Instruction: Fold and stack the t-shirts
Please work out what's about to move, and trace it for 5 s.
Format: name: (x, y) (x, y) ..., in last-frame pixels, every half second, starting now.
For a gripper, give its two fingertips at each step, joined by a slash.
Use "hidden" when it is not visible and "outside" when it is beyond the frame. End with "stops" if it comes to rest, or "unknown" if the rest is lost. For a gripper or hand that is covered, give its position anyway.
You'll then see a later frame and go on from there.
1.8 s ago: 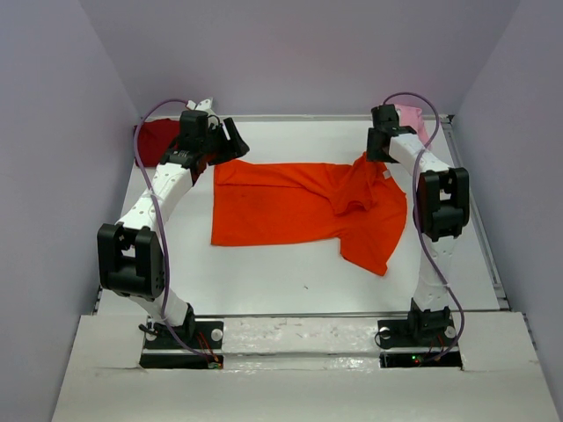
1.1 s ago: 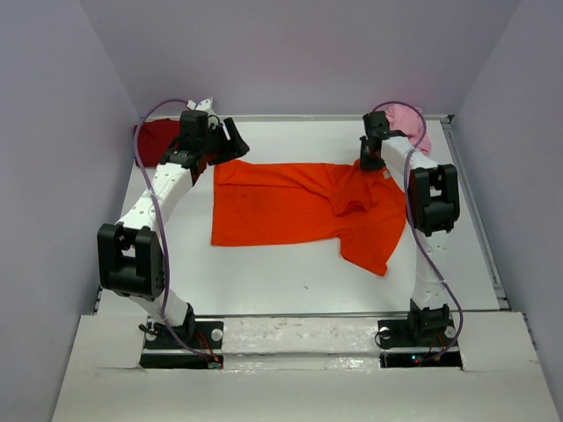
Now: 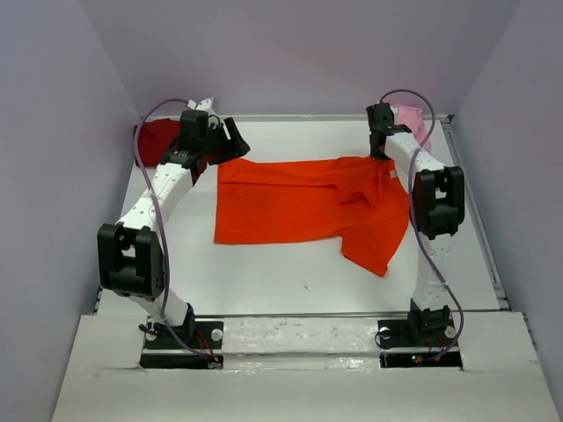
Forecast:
orange t-shirt: (318, 205) (324, 203) (329, 202) (328, 202) (324, 201) (322, 206) (322, 206) (317, 202) (311, 198) (307, 196) (304, 195)
left gripper: (250, 149)/(217, 164) (255, 155)/(223, 170) (261, 160)/(229, 174) (267, 161)/(239, 173) (263, 160)/(235, 171) (259, 166)/(228, 177) (259, 168)/(229, 179) (257, 160)/(227, 170) (253, 151)/(223, 159) (248, 148)/(219, 157) (246, 147)/(216, 157)
right gripper: (372, 157)/(384, 160) (374, 156)/(393, 161) (371, 158)/(398, 164) (348, 172)/(381, 177) (347, 176)/(380, 182) (347, 177)/(380, 183) (347, 177)/(380, 183) (346, 175)/(379, 181) (344, 171)/(376, 176) (347, 161)/(375, 167) (361, 160)/(389, 166)

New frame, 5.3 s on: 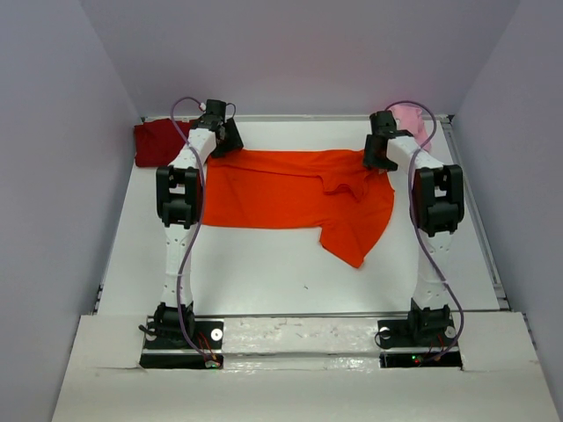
left gripper: (243, 147)/(214, 157) (243, 146)/(214, 156) (237, 124)/(206, 136) (243, 131)/(209, 142) (249, 180)/(218, 186) (248, 188)/(217, 193) stops
right gripper: (363, 165)/(392, 171) (359, 158)/(390, 164) (369, 144)/(401, 151) (361, 164)/(394, 171) (344, 232)/(376, 234) (340, 249)/(376, 247) (341, 253)/(376, 249) (346, 254)/(375, 249) (343, 255)/(375, 249) (345, 255)/(366, 252) (346, 251)/(363, 251)

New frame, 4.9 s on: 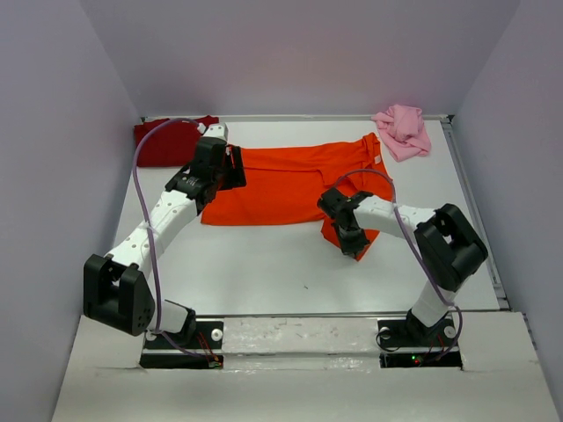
orange t-shirt: (303, 187) (302, 186) (302, 186) (302, 186) (302, 186) (302, 186) (302, 185) (302, 181) (302, 176) (302, 172) (302, 171)
left gripper: (245, 186)/(215, 192) (241, 200)/(211, 212) (236, 210)/(203, 229) (231, 208)/(197, 232) (226, 208)/(195, 232) (221, 211)/(199, 228) (220, 209)/(200, 226) (221, 198)/(201, 215) (220, 183)/(200, 199) (219, 169)/(199, 184) (222, 159)/(203, 173)
right gripper: (346, 254)/(363, 254) (345, 240)/(363, 238) (344, 229)/(362, 226) (343, 229)/(361, 225) (342, 230)/(360, 227) (343, 231)/(360, 227) (347, 228)/(364, 225) (360, 203)/(375, 204) (362, 179)/(377, 182) (359, 160)/(373, 163) (357, 153)/(370, 157)

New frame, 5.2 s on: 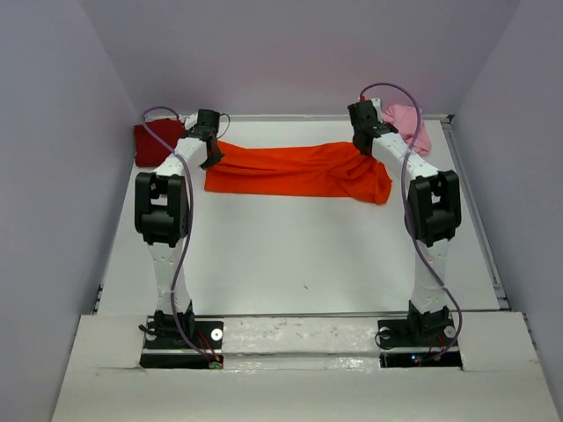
left gripper: (223, 156)/(204, 169) (221, 153)/(198, 168) (238, 144)/(210, 158) (253, 148)/(221, 159) (253, 156)/(222, 164) stops
right gripper: (356, 151)/(369, 155) (358, 154)/(370, 157) (358, 151)/(377, 153) (347, 163)/(371, 163) (337, 169)/(364, 167) (335, 154)/(366, 153) (336, 161)/(368, 160) (343, 167)/(363, 165) (339, 149)/(358, 149) (329, 153)/(352, 152) (332, 164)/(361, 162)

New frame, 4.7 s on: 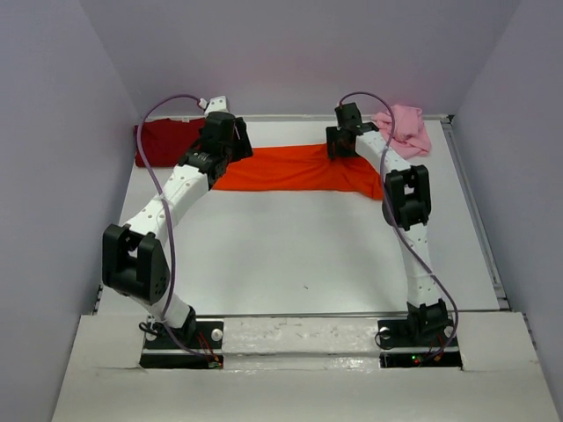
orange t-shirt: (300, 168) (301, 168) (302, 167) (301, 172) (300, 179) (295, 180) (287, 172) stops
left gripper: (252, 156)/(222, 164) (251, 156)/(221, 167) (254, 156)/(224, 169) (253, 162)/(223, 175) (248, 176)/(217, 190) (244, 196)/(211, 210) (245, 212)/(212, 227) (273, 228)/(237, 236) (236, 106)/(202, 122) (215, 155)/(182, 166) (210, 149)/(177, 160)
right gripper: (329, 159)/(355, 156) (335, 168)/(366, 167) (335, 176)/(367, 177) (336, 183)/(368, 185) (337, 187)/(369, 189) (333, 177)/(365, 178) (323, 155)/(353, 156) (318, 150)/(349, 150) (293, 128)/(326, 133) (231, 210)/(263, 198) (214, 223)/(246, 210)

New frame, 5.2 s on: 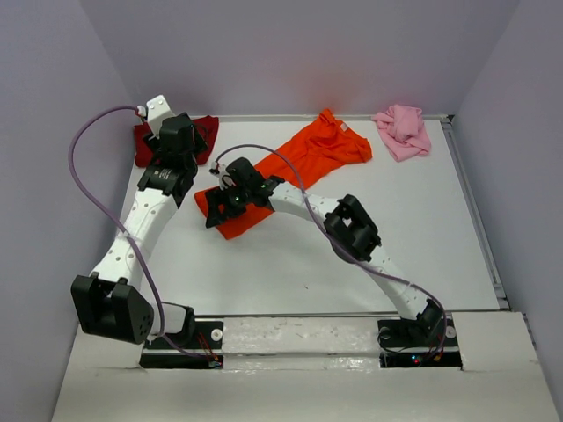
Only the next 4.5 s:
orange t-shirt: (288, 173) (297, 186) (315, 202) (315, 203) (315, 203) (313, 204) (306, 199) stops
left gripper: (208, 146)/(175, 157) (209, 147)/(177, 159) (213, 148)/(180, 162) (216, 148)/(184, 163) (219, 148)/(188, 164) (222, 149)/(191, 164) (224, 149)/(193, 164) (236, 154)/(204, 168) (252, 188)/(219, 203) (269, 227)/(234, 245)
right gripper: (208, 228)/(239, 215) (239, 255)/(273, 242) (300, 286)/(339, 280) (304, 241)/(339, 237) (308, 197)/(339, 194) (309, 160)/(338, 160) (300, 148)/(331, 151) (304, 135)/(336, 140) (319, 172)/(351, 180) (336, 220)/(368, 234)

